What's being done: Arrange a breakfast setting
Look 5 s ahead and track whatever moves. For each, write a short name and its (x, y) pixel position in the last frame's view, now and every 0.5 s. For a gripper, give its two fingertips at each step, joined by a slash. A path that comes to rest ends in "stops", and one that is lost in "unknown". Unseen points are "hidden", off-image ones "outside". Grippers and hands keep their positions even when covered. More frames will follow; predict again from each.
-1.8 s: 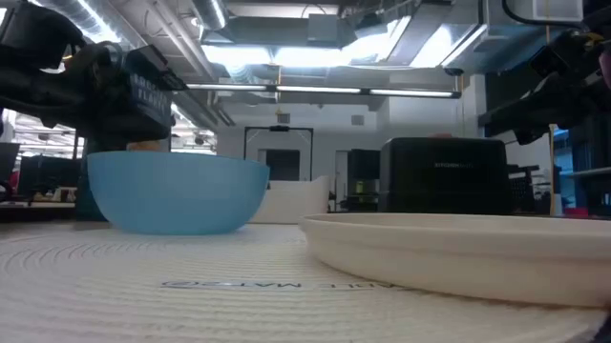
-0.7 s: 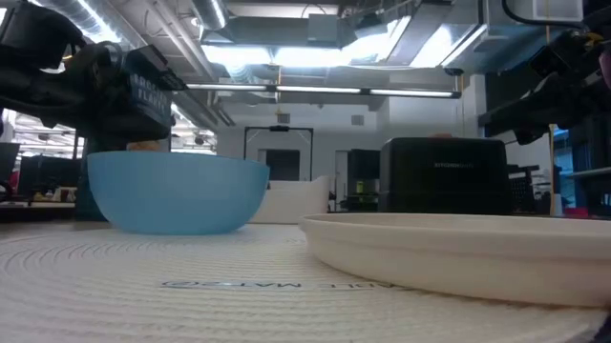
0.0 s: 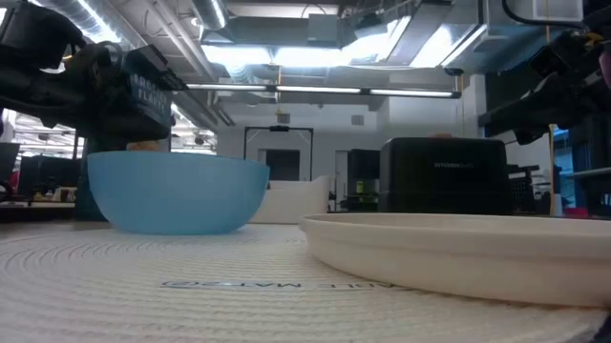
robot's left gripper: (169, 135)/(169, 135) (169, 135)/(169, 135) (169, 135)/(169, 135) (169, 135)/(169, 135) (169, 135)/(169, 135) (180, 84)/(180, 84) (167, 19)/(167, 19) outside outside outside outside
robot's right gripper: (494, 119)/(492, 120) (480, 123)/(479, 124) (472, 97)/(472, 99) (473, 98)/(473, 101) (472, 99)/(473, 101) (472, 98)/(472, 100) (472, 98)/(473, 100) (476, 81)/(476, 84) (480, 70)/(481, 73) (483, 64)/(483, 67) (480, 63)/(480, 66)

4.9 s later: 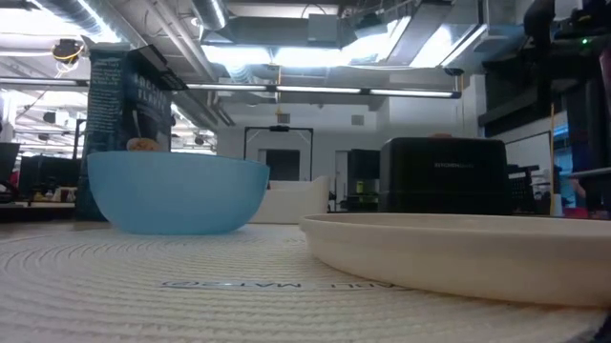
robot's left gripper: outside outside (86, 48)/(86, 48) (77, 105)/(77, 105) (71, 124)/(89, 120) (62, 131)/(106, 126) (66, 134)/(112, 133) (73, 142)/(116, 147) (77, 148)/(116, 152) (85, 159)/(123, 161) (88, 168)/(124, 167)
robot's right gripper: (482, 62)/(482, 65) (465, 74)/(466, 76) (464, 70)/(464, 73) (464, 69)/(465, 71) (465, 65)/(465, 68) (465, 65)/(465, 68) (465, 65)/(465, 68) (467, 56)/(467, 58) (468, 52)/(468, 54) (468, 51)/(468, 54) (470, 44)/(470, 47)

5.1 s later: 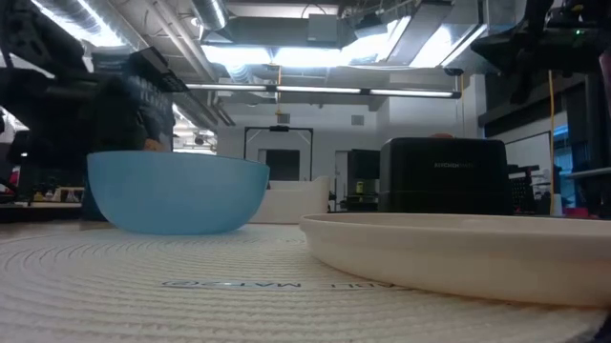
blue Frosted Flakes cereal box: (130, 137) (129, 137) (142, 134) (155, 132) (169, 130) (183, 129) (187, 125) (189, 124) (200, 104) (222, 65) (253, 36)
robot's left gripper: (90, 170)/(126, 168) (95, 179)/(127, 171) (105, 178)/(124, 175) (132, 164)/(148, 161) (148, 146)/(163, 144) (158, 123)/(172, 123) (165, 111)/(175, 112) (168, 110)/(177, 110) (176, 88)/(184, 88) (196, 38)/(202, 37) (216, 26)/(217, 20)
robot's right gripper: (470, 44)/(470, 47) (470, 46)/(470, 49) (468, 53)/(468, 56) (465, 56)/(465, 58) (465, 56)/(465, 59) (464, 59)/(464, 61) (463, 60)/(463, 62) (461, 63)/(461, 66) (461, 63)/(461, 66) (460, 66)/(461, 68) (469, 60)/(469, 62)

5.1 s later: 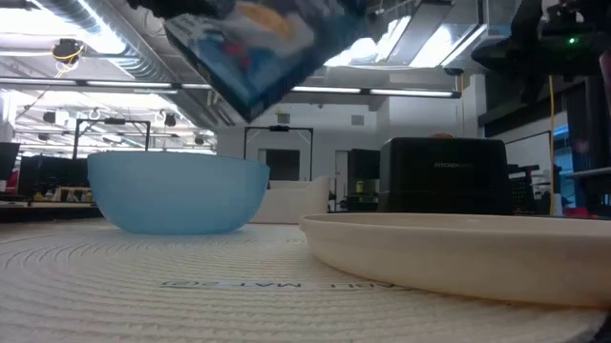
blue Frosted Flakes cereal box: (260, 30) (238, 5) (233, 19) (205, 24) (148, 41) (132, 34) (144, 59) (136, 53) (127, 47) (118, 50) (111, 61)
robot's left gripper: (211, 17)/(211, 10) outside (186, 7)/(183, 4) outside (99, 13)/(96, 11) outside (103, 16)/(98, 13) (96, 12)/(90, 9) (77, 5)/(70, 3) (71, 1)/outside (66, 27)/(58, 27)
robot's right gripper: (471, 55)/(471, 57) (464, 44)/(464, 47) (413, 32)/(414, 34) (353, 24)/(354, 26) (356, 37)/(357, 39) (348, 37)/(349, 39) (348, 37)/(349, 39) (349, 44)/(349, 46) (351, 60)/(351, 61) (352, 63)/(352, 64) (353, 69)/(354, 71)

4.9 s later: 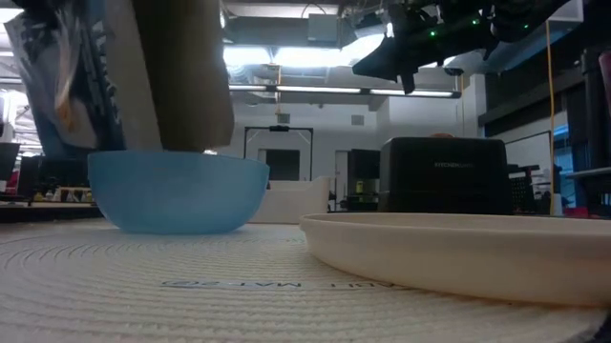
blue Frosted Flakes cereal box: (110, 62) (115, 57) (120, 52) (122, 50) (121, 50) (120, 50) (111, 52) (107, 50) (107, 49) (113, 46) (107, 49)
golden cereal flakes: hidden hidden (188, 142) (187, 141) (186, 138) (185, 136) (189, 146) (186, 162) (184, 171) (186, 175) (187, 176)
robot's left gripper: (63, 26)/(55, 25) (67, 29)/(59, 29) (78, 21)/(70, 22) (90, 15)/(83, 17) (111, 10)/(104, 12) outside outside stops
robot's right gripper: (353, 69)/(354, 70) (354, 76)/(355, 77) (355, 78)/(356, 80) (357, 85)/(358, 86) (361, 95)/(362, 97) stops

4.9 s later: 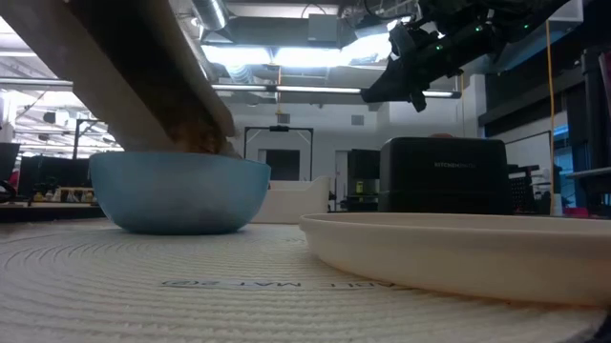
blue Frosted Flakes cereal box: (107, 49) (109, 51) (117, 49) (117, 49) (111, 49) (128, 42) (135, 36) (143, 31) (146, 24) (145, 16) (129, 10)
golden cereal flakes: (186, 176) (188, 176) (190, 176) (190, 176) (189, 179) (191, 177) (189, 180) (187, 182) (185, 189) (183, 195) (183, 195)
robot's right gripper: (362, 98)/(363, 99) (363, 99)/(364, 101) (364, 102)/(365, 103) (368, 111)/(369, 112) (368, 110)/(369, 112) (368, 110)/(369, 112) (368, 110)/(368, 111) (365, 106)/(366, 107) stops

